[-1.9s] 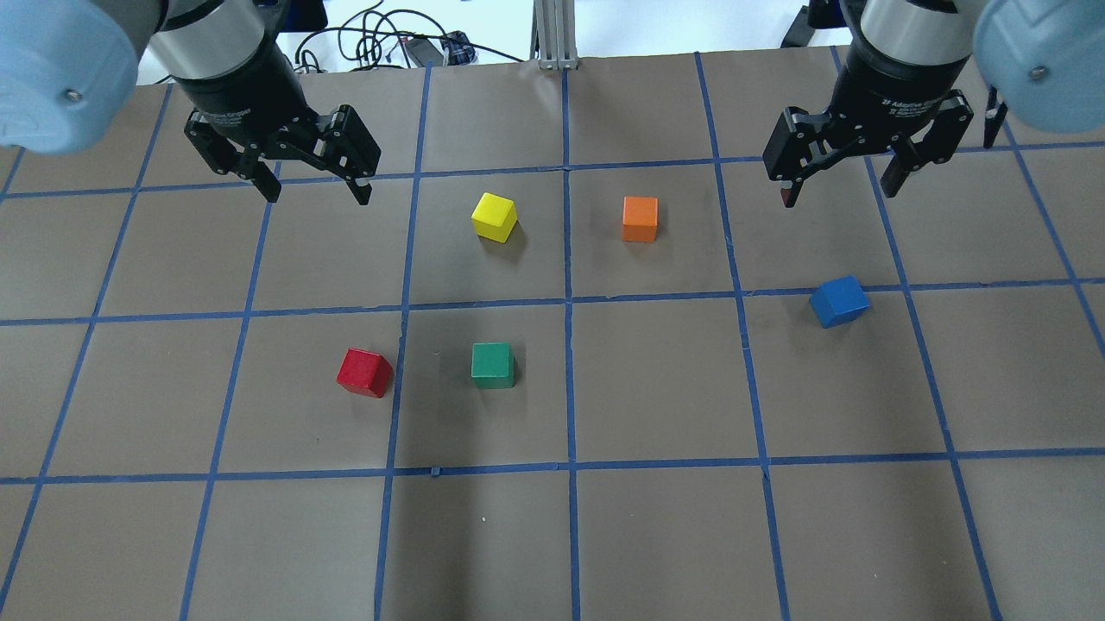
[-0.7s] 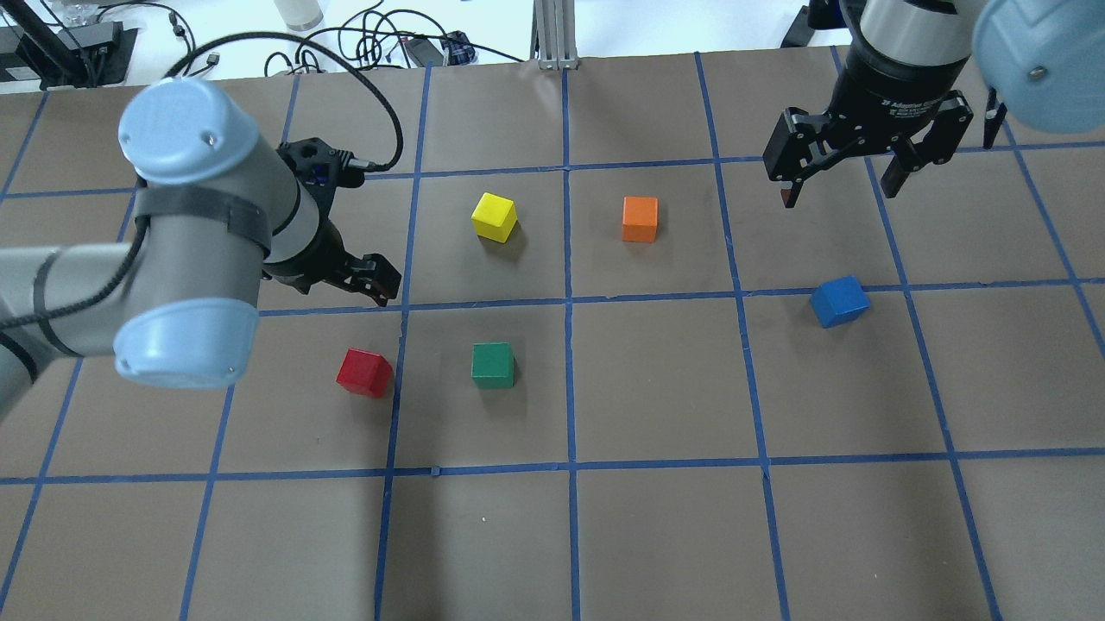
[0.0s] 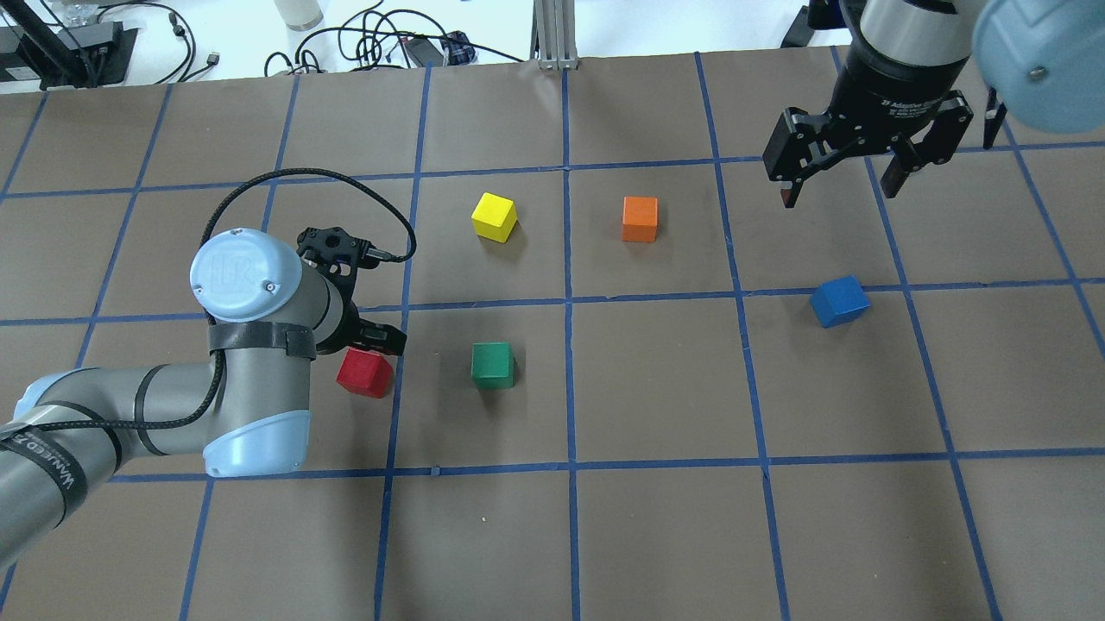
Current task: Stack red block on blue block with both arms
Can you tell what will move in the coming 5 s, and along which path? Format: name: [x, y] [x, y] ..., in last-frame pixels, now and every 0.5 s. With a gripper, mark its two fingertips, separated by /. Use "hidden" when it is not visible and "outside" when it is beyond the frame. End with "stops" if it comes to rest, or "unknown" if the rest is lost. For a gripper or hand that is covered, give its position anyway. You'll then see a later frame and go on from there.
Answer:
red block: [364, 373] [364, 372] [368, 362] [411, 303] [487, 286] [554, 288] [573, 288] stops
robot's left gripper: [324, 333]/[387, 346] [337, 362]/[390, 375] [348, 357]/[382, 366] [391, 299]/[428, 302] [502, 270]/[539, 264] [537, 286]/[572, 280] [545, 286]/[588, 280] [496, 245]/[559, 244] [370, 173]/[448, 174] [262, 195]/[350, 191] [255, 207]/[342, 199]
robot's right gripper: [788, 199]/[880, 191] [788, 200]/[880, 192] [788, 201]/[880, 192] [787, 200]/[879, 192] [788, 200]/[879, 192] [788, 201]/[879, 193] [788, 200]/[879, 192] [787, 203]/[878, 195] [787, 202]/[877, 194] [796, 199]/[887, 189] [775, 188]/[860, 180]

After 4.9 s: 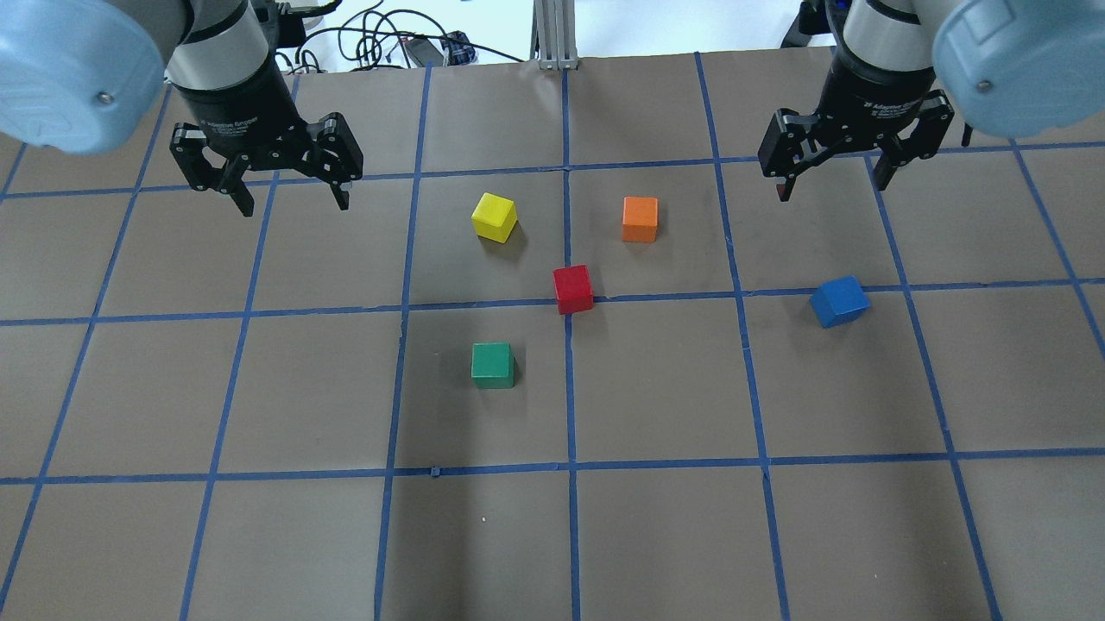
red block: [573, 288] [573, 288] [573, 288] [573, 288] [573, 288] [573, 288] [573, 288] [596, 271] [678, 231] [751, 240] [824, 250]
robot's right gripper: [784, 193]/[871, 183] [721, 182]/[799, 173] [634, 219]/[703, 207] [577, 245]/[640, 233] [554, 273]/[612, 262] [542, 292]/[599, 281] [543, 296]/[591, 287] [566, 277]/[601, 270] [662, 230]/[702, 227] [791, 236]/[835, 231] [826, 250]/[866, 242]

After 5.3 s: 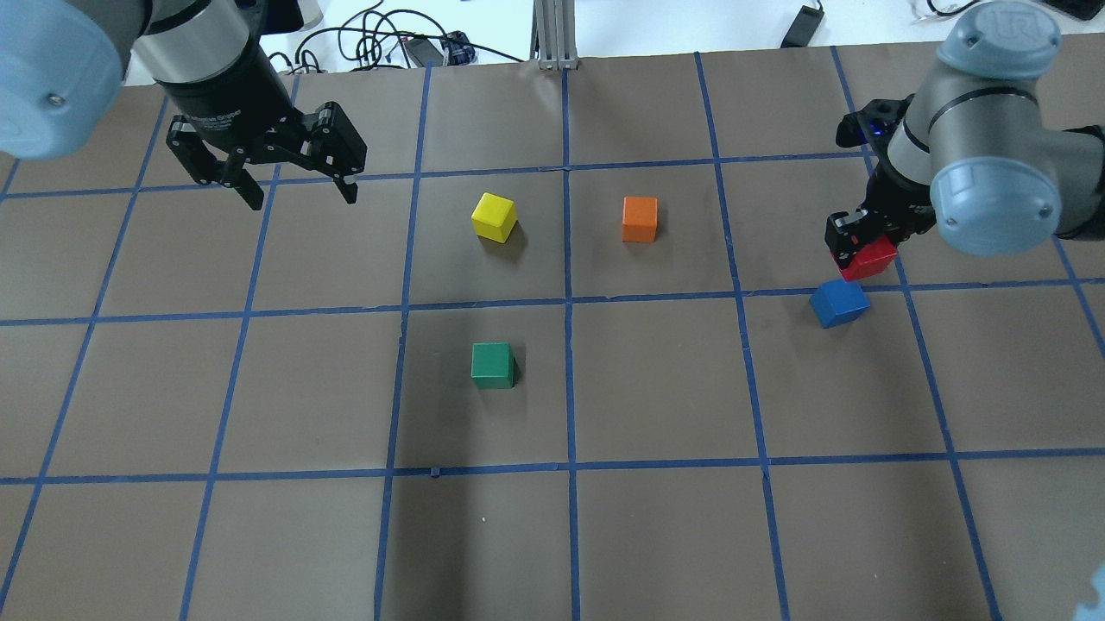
red block: [867, 255] [860, 267] [855, 278] stops
robot's right gripper: [840, 260]/[878, 251] [845, 278]/[882, 268] [834, 281]/[869, 273] [832, 289]/[868, 280] [833, 295]/[868, 286] [833, 295]/[868, 286] [834, 292]/[869, 283] [834, 292]/[870, 283] [835, 293]/[871, 284] [828, 292]/[883, 279] [848, 260]/[913, 244]

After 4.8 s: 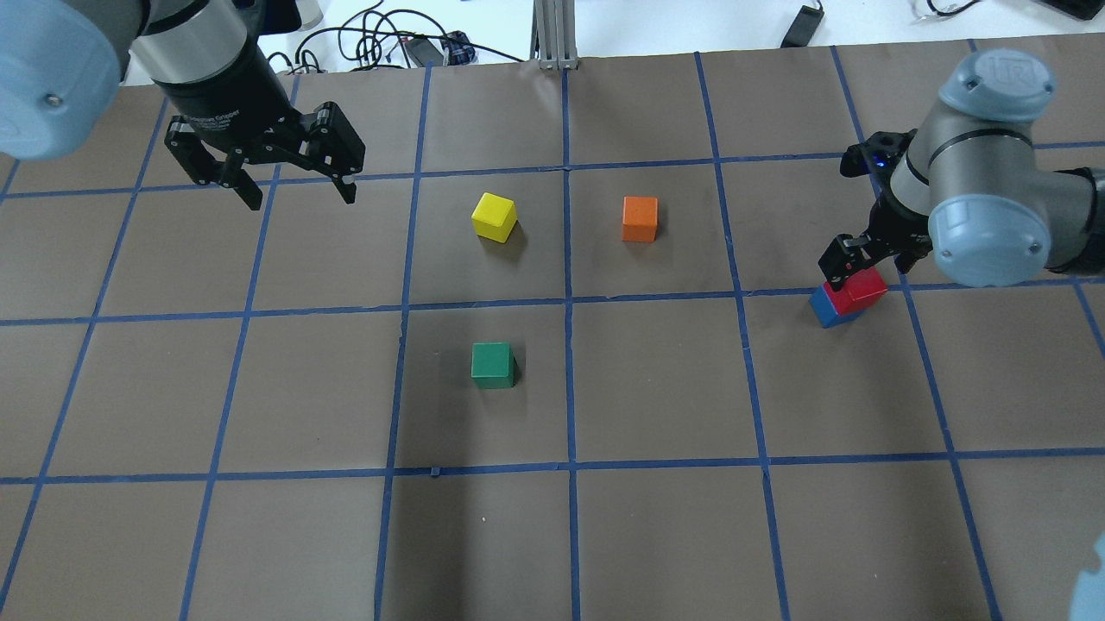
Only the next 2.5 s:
robot's right gripper: [833, 284]/[895, 268] [862, 227]/[935, 215] [813, 194]/[896, 180] [777, 199]/[864, 189] [759, 198]/[847, 194] [762, 196]/[851, 193]

